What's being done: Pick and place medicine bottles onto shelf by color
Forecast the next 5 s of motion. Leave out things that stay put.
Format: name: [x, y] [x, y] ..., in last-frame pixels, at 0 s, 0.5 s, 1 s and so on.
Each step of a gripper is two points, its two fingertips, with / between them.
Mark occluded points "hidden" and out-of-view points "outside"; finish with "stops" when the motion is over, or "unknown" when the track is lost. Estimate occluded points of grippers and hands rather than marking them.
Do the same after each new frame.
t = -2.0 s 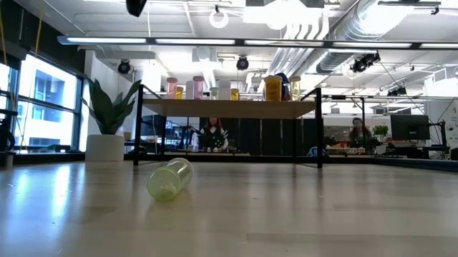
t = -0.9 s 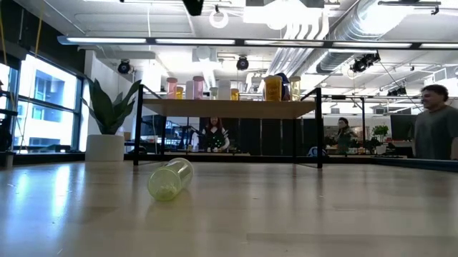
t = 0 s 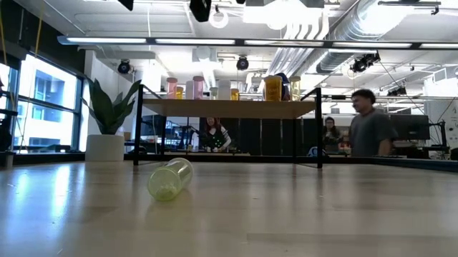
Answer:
slim white and yellow medicine box: hidden hidden hidden hidden [226, 3] [237, 20] [242, 31] [247, 38] [262, 27] [263, 34] [257, 48]
robot's left gripper: outside outside outside outside [231, 15]/outside [214, 21]/[216, 8] [197, 14]/[200, 5] [194, 24]/[197, 16] [194, 25]/[197, 17] [191, 28]/[196, 20] [191, 29]/[196, 21]
robot's right gripper: outside outside outside outside outside [236, 12]/[237, 15] [251, 7]/[252, 9] [242, 31]/[244, 33] [258, 17]/[259, 19] [283, 34]/[283, 36] [264, 28]/[264, 31]

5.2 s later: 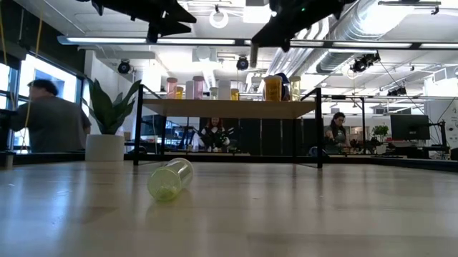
slim white and yellow medicine box: [254, 54] [241, 80] [245, 87] [240, 81] [236, 78] [238, 82] [240, 85] [243, 86] [246, 86] stops
robot's right gripper: [252, 41]/[252, 43] [237, 69]/[238, 71] [240, 78]/[241, 79] [238, 77]/[239, 78] [232, 64]/[234, 65] [232, 71]/[234, 72] [235, 76]/[238, 78] [236, 77]/[239, 79] [236, 77]/[240, 79] [236, 77]/[240, 79] [233, 61]/[237, 64]

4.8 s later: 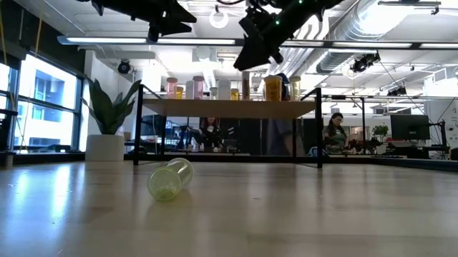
translucent yellow-green pill bottle: [170, 179] [170, 179] [170, 179] [170, 179] [170, 179] [170, 179] [170, 179] [170, 179] [175, 179] [183, 179] [191, 178]
robot's left gripper: [191, 29]/[196, 21] [185, 30]/[188, 23] [171, 30]/[172, 18] [153, 32]/[150, 13] [95, 56]/[89, 38] [98, 58]/[92, 42] [100, 59]/[96, 44] stops
robot's right gripper: [234, 68]/[238, 70] [232, 39]/[236, 44] [237, 7]/[243, 18] outside outside [137, 27]/[168, 64] [158, 120]/[198, 146] [161, 162]/[201, 184] [153, 176]/[193, 197] [190, 192]/[229, 205] [201, 199]/[232, 206]

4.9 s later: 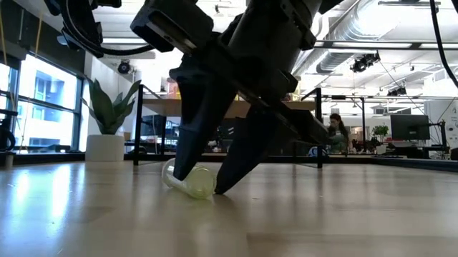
translucent yellow-green pill bottle: [189, 178] [201, 176] [202, 173] [167, 78] [156, 1] [152, 1] hidden hidden hidden hidden [149, 21]
robot's left gripper: [101, 58]/[97, 42] [101, 58]/[97, 42] [91, 53]/[85, 33] [92, 40]/[83, 14] outside outside outside outside outside outside [155, 20]/[150, 7]
robot's right gripper: [193, 196]/[227, 206] [219, 204]/[238, 207] [210, 187]/[223, 191] [170, 86]/[181, 95] outside/[159, 10] outside/[153, 9] outside outside/[150, 1] outside/[149, 2] outside/[155, 11] outside/[172, 14]

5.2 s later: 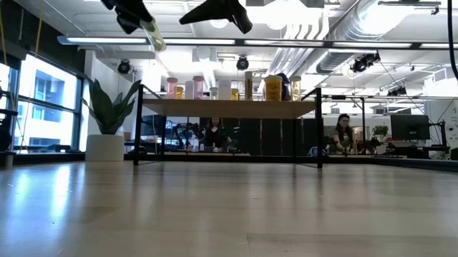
translucent yellow-green pill bottle: [152, 32] [154, 44] [160, 70] [164, 86] [162, 89] stops
robot's left gripper: [155, 29]/[152, 22] [154, 38]/[154, 36] [161, 67]/[162, 67] [165, 82]/[166, 81] [162, 85]/[163, 84] [162, 85]/[164, 84] [162, 85]/[165, 83] [167, 60]/[169, 58] [159, 8]/[159, 1] outside outside
robot's right gripper: outside/[180, 22] [178, 6]/[192, 25] [207, 20]/[218, 32] [233, 33]/[243, 42] [235, 36]/[244, 45] [235, 37]/[245, 45] [236, 39]/[246, 47] [236, 39]/[246, 47] [229, 28]/[238, 38] [216, 3]/[224, 17] outside/[226, 15]

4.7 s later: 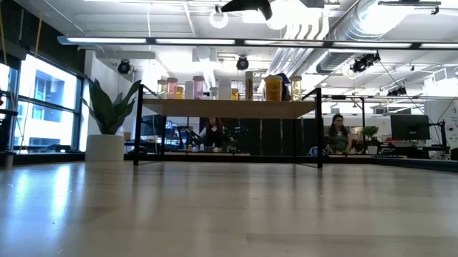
robot's left gripper: outside [103, 11]/outside [116, 35]/[109, 22] [126, 73]/[122, 61] [127, 78]/[125, 68] stops
robot's right gripper: outside/[221, 11] [230, 0]/[238, 15] outside/[279, 11] [331, 24]/[334, 38] [354, 49]/[352, 64] [355, 58]/[350, 73] stops

